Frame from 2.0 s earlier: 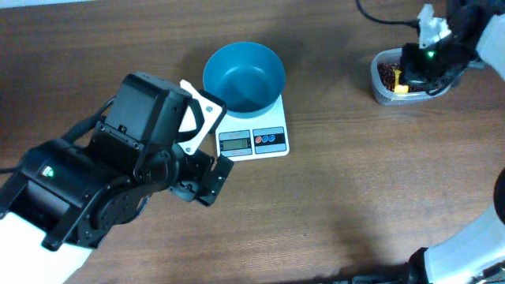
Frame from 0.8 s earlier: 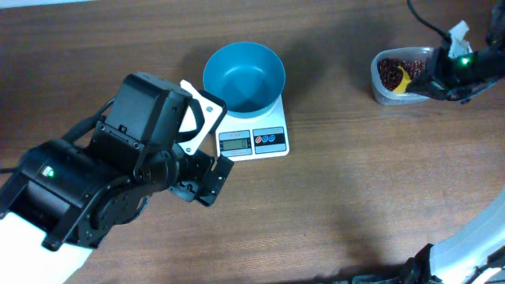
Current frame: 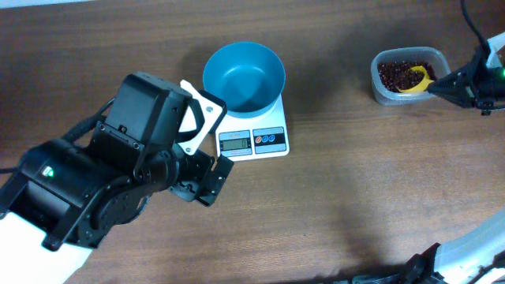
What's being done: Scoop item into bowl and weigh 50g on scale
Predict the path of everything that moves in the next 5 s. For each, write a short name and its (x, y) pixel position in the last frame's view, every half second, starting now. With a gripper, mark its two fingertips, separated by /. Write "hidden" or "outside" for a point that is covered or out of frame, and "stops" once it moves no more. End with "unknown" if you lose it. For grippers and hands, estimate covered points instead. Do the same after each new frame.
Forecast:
yellow measuring scoop: (419, 80) (393, 68) (366, 56) (340, 44) (314, 45) (288, 46) (262, 47) (262, 47) (263, 48) (262, 45) (260, 40)
right gripper: (428, 85)/(428, 90) (406, 74)/(405, 79) (383, 63)/(382, 68) (360, 51)/(359, 57) (334, 52)/(334, 58) (309, 53)/(308, 58) (283, 54)/(282, 59) (284, 54)/(283, 59) (285, 55)/(284, 60) (284, 52)/(283, 57) (282, 48)/(281, 53)

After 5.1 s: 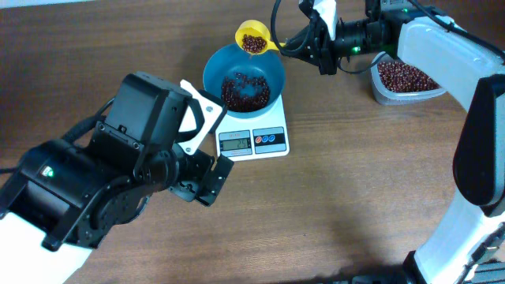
yellow measuring scoop: (260, 39) (258, 43) (256, 46) (255, 49) (254, 52) (255, 53) (258, 48) (260, 37) hidden (410, 54) (404, 79)
right gripper: (282, 47)/(281, 52) (280, 49)/(279, 55) (277, 52)/(277, 57) (275, 55)/(275, 60) (274, 57)/(273, 62) (274, 59)/(273, 63) (278, 54)/(277, 58) (301, 40)/(301, 45) (401, 18)/(403, 24) (416, 53)/(414, 58) (413, 74)/(411, 80)

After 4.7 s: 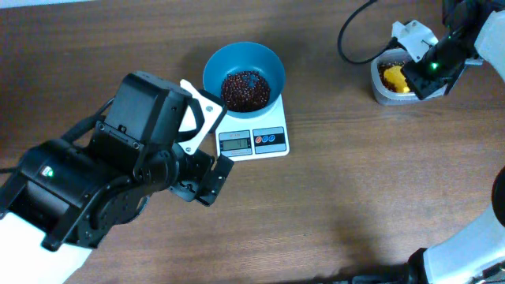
yellow measuring scoop: (398, 78) (408, 79) (413, 55) (323, 39) (271, 27) (368, 39) (428, 68) (419, 69) (408, 66) (412, 72) (425, 77)
right gripper: (403, 67)/(402, 73) (419, 79)/(417, 85) (428, 62)/(426, 68) (345, 46)/(343, 51) (295, 32)/(294, 38) (385, 45)/(383, 50) (439, 70)/(438, 76) (430, 73)/(429, 79) (421, 73)/(420, 79) (424, 79)/(423, 85) (437, 85)/(435, 90)

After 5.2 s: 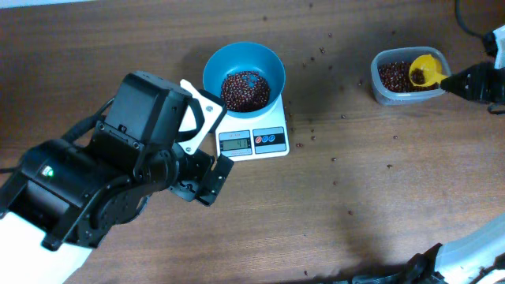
yellow measuring scoop: (431, 73) (410, 73) (416, 74) (423, 75) (427, 71) (431, 72) (437, 73) (452, 64) (424, 41) (340, 40) (284, 52)
right gripper: (442, 80)/(440, 86) (420, 75)/(418, 81) (426, 77)/(424, 83) (432, 78)/(430, 83) (435, 74)/(434, 80) (442, 69)/(441, 75) (452, 64)/(452, 69) (474, 61)/(474, 66) (454, 40)/(453, 46) (369, 35)/(369, 41) (307, 43)/(308, 49)

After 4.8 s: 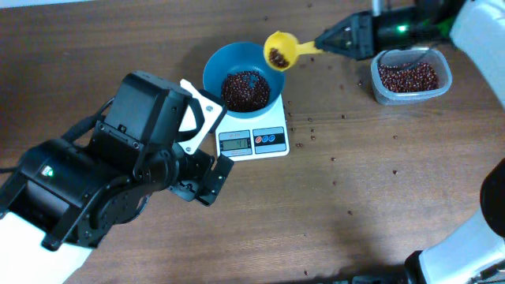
yellow measuring scoop: (289, 50) (273, 55) (265, 56) (263, 55) hidden hidden hidden (408, 70) (380, 51) (306, 46) (270, 52)
right gripper: (316, 42)/(316, 47) (290, 46)/(291, 52) (280, 48)/(282, 54) (281, 49)/(282, 54) (358, 28)/(359, 33) (455, 2)/(456, 8) (429, 44)/(430, 49) (422, 62)/(422, 68) (404, 46)/(404, 51) (331, 39)/(331, 44) (288, 42)/(290, 48)

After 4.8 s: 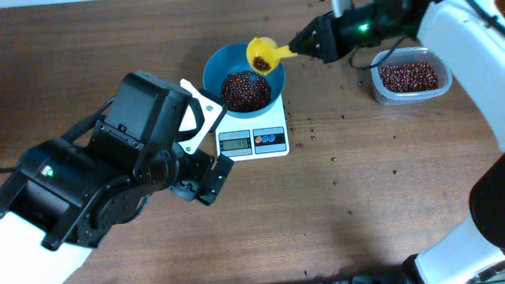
yellow measuring scoop: (269, 54) (271, 48) (270, 44) (274, 41) (367, 21) (421, 37) (309, 36) (265, 50) (257, 62) (253, 72) (248, 80)
right gripper: (290, 44)/(290, 50) (287, 39)/(288, 45) (282, 36)/(284, 42) (291, 32)/(293, 38) (391, 14)/(391, 19) (417, 22)/(419, 28) (324, 24)/(326, 30) (277, 41)/(278, 47) (266, 53)/(268, 58) (260, 62)/(262, 68) (255, 70)/(258, 75)

